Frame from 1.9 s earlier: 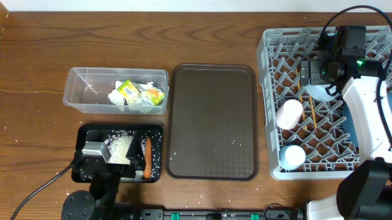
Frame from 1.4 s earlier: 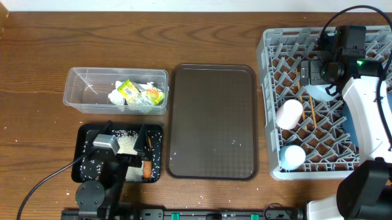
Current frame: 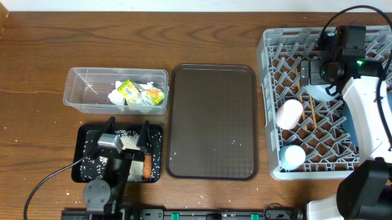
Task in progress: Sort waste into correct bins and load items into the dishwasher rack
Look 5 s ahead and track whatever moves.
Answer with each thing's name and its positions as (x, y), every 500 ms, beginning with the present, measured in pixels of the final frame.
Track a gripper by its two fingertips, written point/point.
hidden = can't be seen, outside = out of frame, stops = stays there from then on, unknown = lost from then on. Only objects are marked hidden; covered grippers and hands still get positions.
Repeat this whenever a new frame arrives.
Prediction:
robot's left gripper: (114, 117)/(146, 121) (119, 121)/(149, 124) (118, 124)/(148, 125) stops
robot's right gripper: (304, 72)/(338, 70) (304, 72)/(338, 70) (304, 72)/(338, 70) (304, 72)/(338, 70) (304, 72)/(338, 70) (305, 72)/(339, 69) (341, 60)/(391, 60) (375, 97)/outside (357, 119)/outside (315, 123)/(366, 116) (301, 125)/(345, 115)

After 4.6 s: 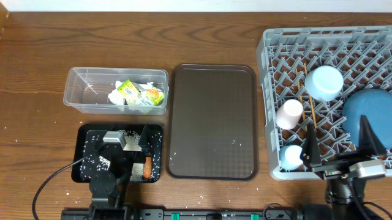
robot's right gripper: (311, 124)/(359, 116) (299, 125)/(343, 114) (294, 121)/(333, 114) (282, 126)/(315, 122) (284, 126)/(318, 123) (285, 126)/(319, 123) (281, 127)/(314, 123) (282, 127)/(316, 123) (287, 125)/(321, 123) stops

